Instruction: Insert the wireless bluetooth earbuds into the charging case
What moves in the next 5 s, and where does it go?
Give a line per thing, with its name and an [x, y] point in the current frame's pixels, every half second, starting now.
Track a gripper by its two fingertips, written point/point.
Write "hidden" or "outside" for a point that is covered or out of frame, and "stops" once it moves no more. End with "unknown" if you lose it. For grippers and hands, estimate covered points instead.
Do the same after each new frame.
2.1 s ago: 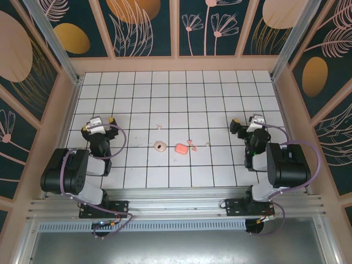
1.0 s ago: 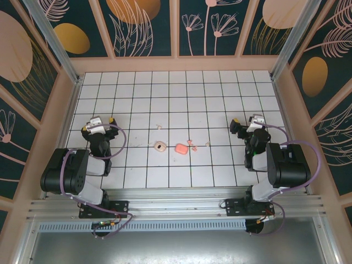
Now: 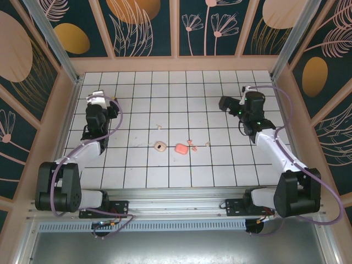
robot's left gripper: [98, 101]/[112, 99] [113, 105]/[127, 105] [113, 109]/[127, 109] [113, 109]/[127, 108] [113, 109]/[127, 108] [113, 109]/[127, 108] [114, 109]/[128, 109] [129, 113]/[139, 115] [156, 120]/[163, 129] [161, 120]/[167, 130] [161, 118]/[167, 126]
robot's right gripper: [224, 99]/[242, 104] [193, 123]/[208, 129] [177, 143]/[191, 148] [173, 145]/[187, 150] [174, 143]/[188, 146] [175, 148]/[189, 150] [175, 149]/[187, 151] [173, 131]/[182, 134] [172, 114]/[179, 116] [166, 118]/[171, 120] [164, 120]/[170, 122]

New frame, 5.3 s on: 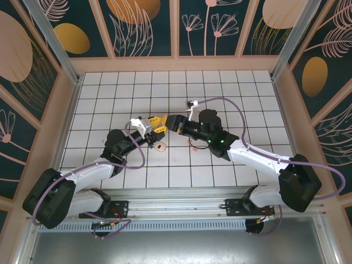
pink charging case: [167, 120] [167, 120] [169, 122] [176, 122] [179, 122] [179, 122] [180, 125] [180, 128] stops
robot's left gripper: [163, 120]/[167, 125] [166, 120]/[168, 123] [168, 121]/[169, 124] [176, 120]/[177, 123] [177, 122]/[177, 125] [177, 122]/[177, 126] [174, 119]/[177, 129] [173, 127]/[175, 138] [175, 130]/[176, 138] [175, 132]/[175, 135] [175, 130]/[175, 134]
robot's right gripper: [164, 120]/[170, 122] [164, 119]/[170, 121] [179, 109]/[189, 106] [186, 128]/[189, 113] [184, 128]/[183, 116] [183, 125]/[182, 122] [190, 122]/[190, 119] [182, 132]/[182, 129] [181, 134]/[181, 131] [180, 135]/[180, 128] [182, 131]/[182, 122]

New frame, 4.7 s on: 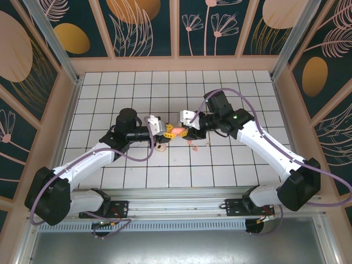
pink charging case: [178, 131] [179, 130] [178, 134] [173, 135] [169, 136] [165, 136] [161, 137] [161, 137] [161, 137] [162, 134] [166, 130]
robot's left gripper: [175, 131]/[175, 134] [175, 132]/[176, 135] [174, 135]/[175, 138] [171, 137]/[172, 139] [160, 140]/[162, 142] [159, 141]/[160, 143] [159, 141]/[160, 143] [159, 141]/[160, 142] [159, 141]/[160, 143] [160, 138]/[161, 140] [168, 131]/[169, 133]
robot's right gripper: [180, 134]/[180, 126] [184, 125]/[185, 117] [189, 122]/[190, 113] [198, 119]/[204, 116] [193, 132]/[200, 130] [186, 142]/[193, 139] [186, 141]/[192, 139] [187, 142]/[192, 140] [188, 141]/[192, 140] [188, 134]/[191, 134] [187, 113]/[190, 113]

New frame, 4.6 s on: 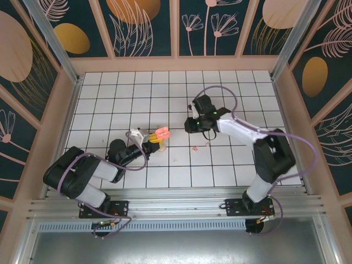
pink charging case: [162, 133] [167, 130] [171, 126] [175, 124] stops
robot's left gripper: [161, 137]/[162, 139] [169, 129]/[171, 131] [174, 127]/[175, 129] stops
robot's right gripper: [187, 128]/[191, 128] [186, 113]/[189, 112] [179, 113]/[181, 112] [181, 116]/[184, 114] [179, 118]/[181, 117] [177, 121]/[180, 119] [175, 122]/[178, 121] stops

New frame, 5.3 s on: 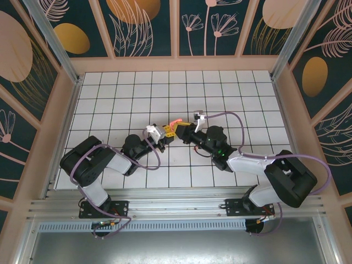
robot's right gripper: [175, 124]/[178, 124] [177, 124]/[179, 123] [177, 122]/[179, 121] [177, 122]/[179, 121] [178, 120]/[180, 119] [175, 119]/[177, 118] [174, 121]/[176, 119] [175, 124]/[178, 123] [177, 125]/[181, 124] [179, 124]/[184, 122] [188, 117]/[194, 116]

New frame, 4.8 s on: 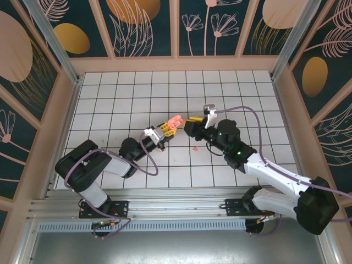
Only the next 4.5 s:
pink charging case: [175, 122] [169, 122] [165, 122] stops
pink earbud: [178, 123] [171, 122] [167, 122] stops
robot's left gripper: [173, 125]/[175, 128] [166, 126]/[168, 128] stops
robot's right gripper: [184, 121]/[190, 119] [193, 126]/[200, 126] [191, 142]/[197, 142] [188, 146]/[195, 145] [191, 148]/[197, 147] [194, 152]/[201, 151] [193, 150]/[199, 145] [194, 153]/[200, 148] [195, 150]/[199, 147] [196, 148]/[199, 145]

